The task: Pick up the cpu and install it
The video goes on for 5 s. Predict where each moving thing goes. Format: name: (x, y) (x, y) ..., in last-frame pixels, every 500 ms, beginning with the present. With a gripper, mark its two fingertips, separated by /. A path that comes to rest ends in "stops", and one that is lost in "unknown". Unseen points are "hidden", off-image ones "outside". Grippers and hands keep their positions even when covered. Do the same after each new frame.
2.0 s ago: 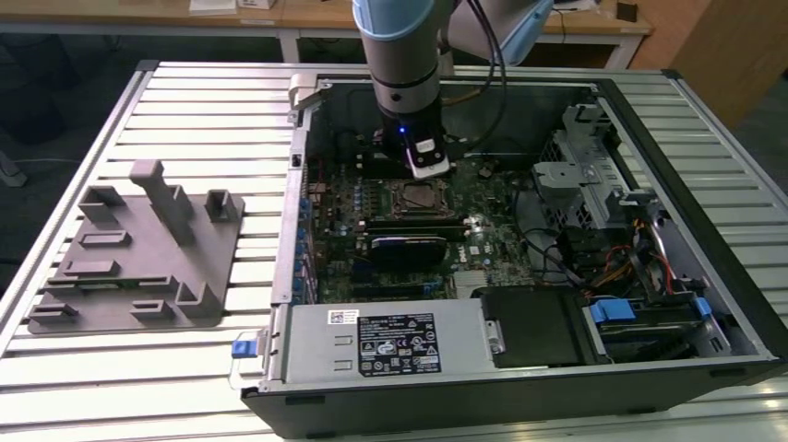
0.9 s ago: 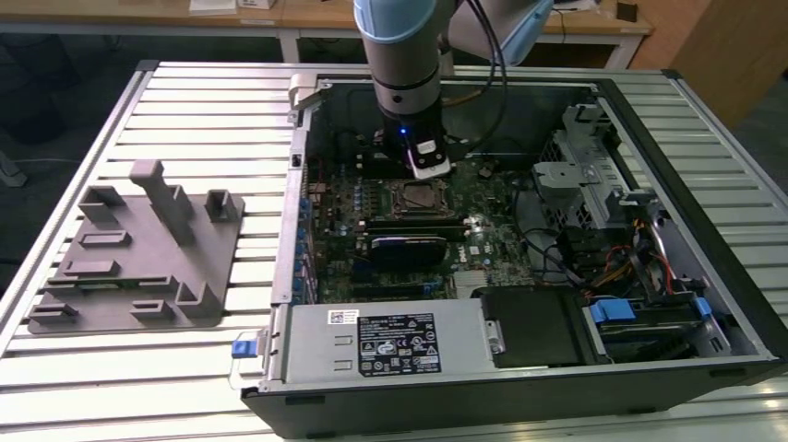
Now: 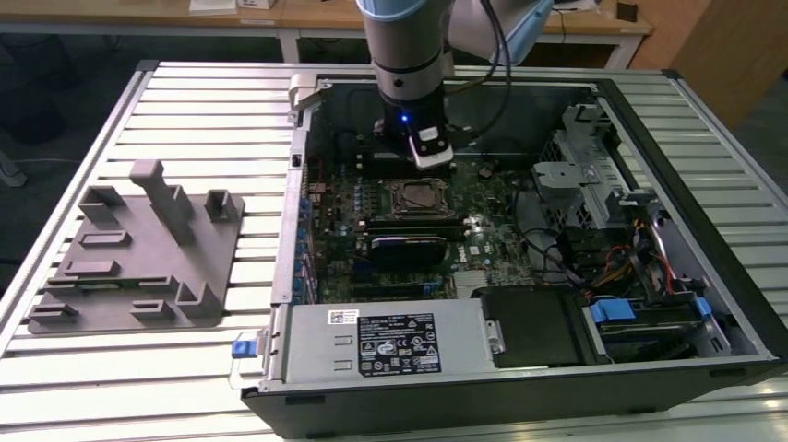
gripper: (422, 168)/(422, 168) (423, 167)/(423, 167) (424, 175)/(424, 175) (425, 181)/(425, 181) (425, 183)/(425, 183) (425, 183)/(424, 183) (418, 184)/(418, 184) stops

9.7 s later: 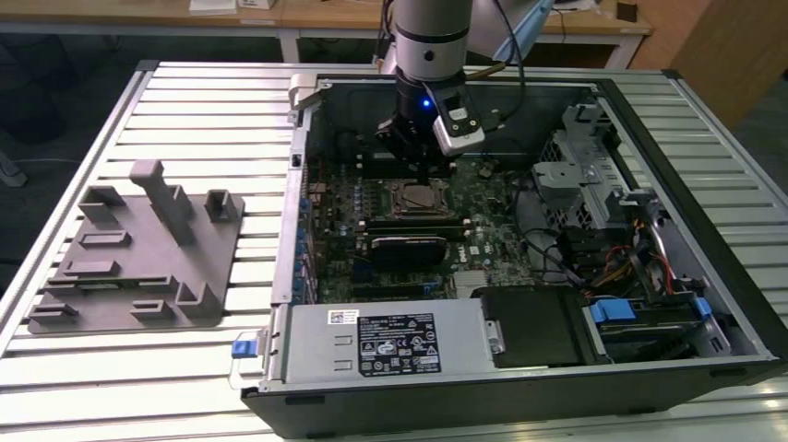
gripper: (423, 182)/(422, 181) (423, 182)/(422, 182) (423, 185)/(423, 185) (424, 190)/(423, 190) (424, 194)/(424, 194) (425, 197)/(424, 197) (425, 198)/(425, 198) stops

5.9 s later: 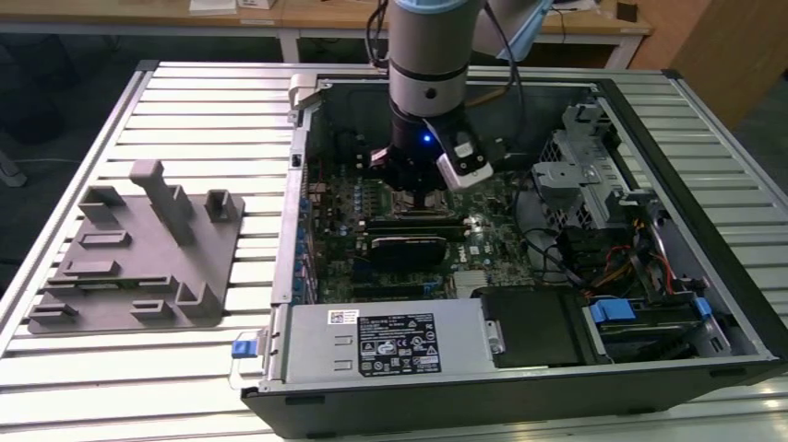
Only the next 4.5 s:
gripper: (417, 205)/(416, 205) (412, 207)/(411, 207) (408, 208)/(408, 208) (406, 211)/(406, 211) (404, 214)/(403, 214) (402, 214)/(401, 214) (400, 215)/(400, 215) stops

